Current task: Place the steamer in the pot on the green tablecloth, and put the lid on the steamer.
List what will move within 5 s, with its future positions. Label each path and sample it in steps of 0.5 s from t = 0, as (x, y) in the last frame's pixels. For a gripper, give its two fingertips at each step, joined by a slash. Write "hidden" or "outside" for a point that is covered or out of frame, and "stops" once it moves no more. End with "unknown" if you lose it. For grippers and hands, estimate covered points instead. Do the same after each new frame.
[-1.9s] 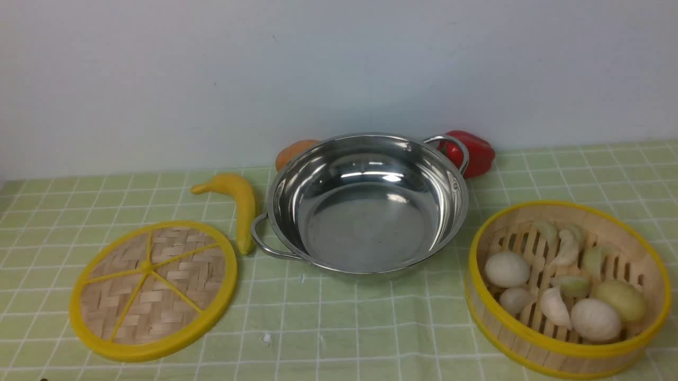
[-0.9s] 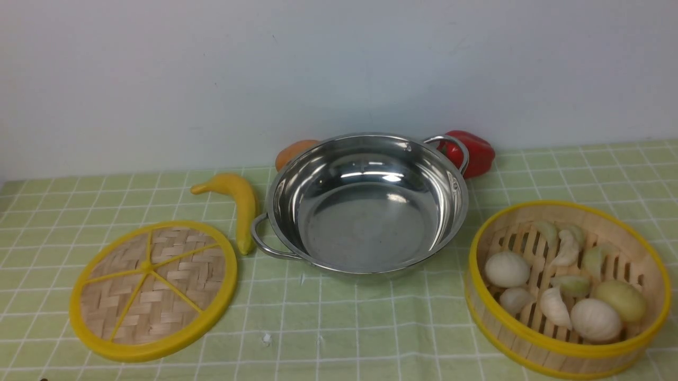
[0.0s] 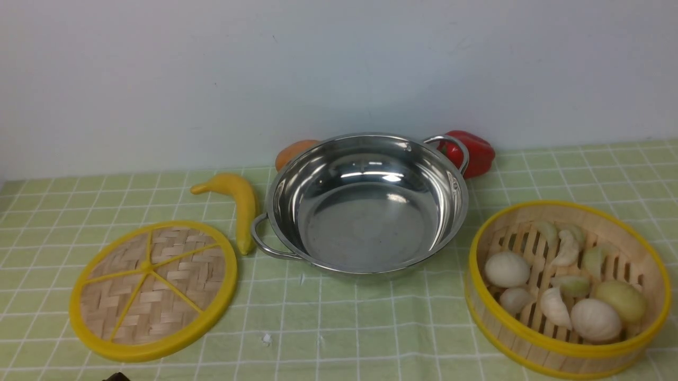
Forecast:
bamboo steamer with yellow rim: (569, 288) (569, 288) (569, 288) (569, 288) (569, 288) (569, 288) (569, 288) (569, 288) (570, 268) (548, 122) (366, 137)
robot's left gripper: outside outside/(115, 379) outside outside (107, 347)/(133, 349) (118, 336)/(145, 336) (85, 354)/(113, 352) stops
robot's right gripper: outside outside outside outside (642, 187)/(667, 188) (673, 178)/outside outside (659, 278)/outside (664, 293)/(671, 293) (627, 117)/(634, 118) (427, 128)/(432, 128)

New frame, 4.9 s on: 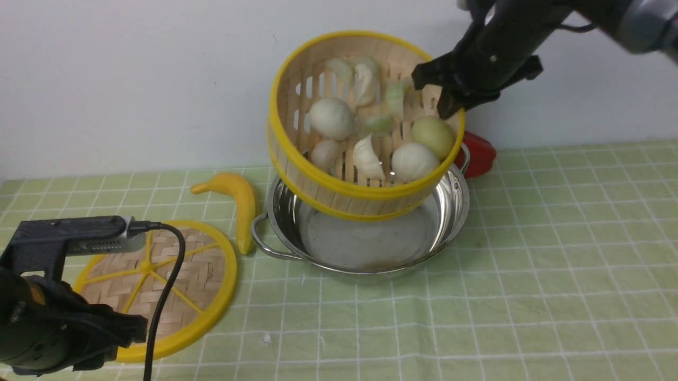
bamboo steamer with yellow rim: (367, 125) (362, 185) (365, 200) stops
woven lid with yellow rim: (153, 290) (153, 290) (153, 290) (153, 290) (153, 290) (153, 290) (153, 290) (153, 290) (91, 249) (290, 158) (355, 176)
robot's left gripper: (85, 351)/(114, 349) (85, 352)/(113, 350) (79, 344)/(107, 343) (90, 240)/(117, 239) (104, 213)/(129, 215) (134, 250)/(156, 252) (138, 263)/(160, 263) (142, 270)/(157, 270) (85, 220)/(99, 220) (283, 105)/(295, 109) (362, 156)/(372, 161)
robot's right gripper: (441, 113)/(446, 113) (425, 176)/(429, 176) (426, 184)/(436, 183) (416, 148)/(453, 145) (456, 36)/(506, 33) (619, 81)/outside outside outside outside outside outside

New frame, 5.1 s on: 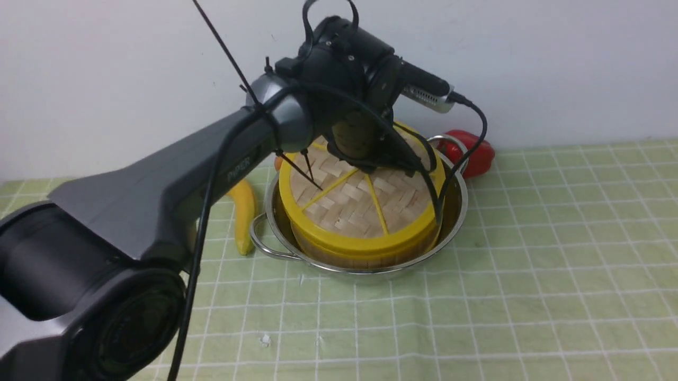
robot's left gripper: (362, 160)/(372, 166) (365, 166)/(375, 171) (351, 157)/(368, 167) (263, 54)/(315, 80) (317, 6)/(344, 12) outside (276, 231)/(276, 231) (303, 315)/(305, 317) (95, 158)/(100, 158) outside/(6, 341) (15, 368)/(27, 367)

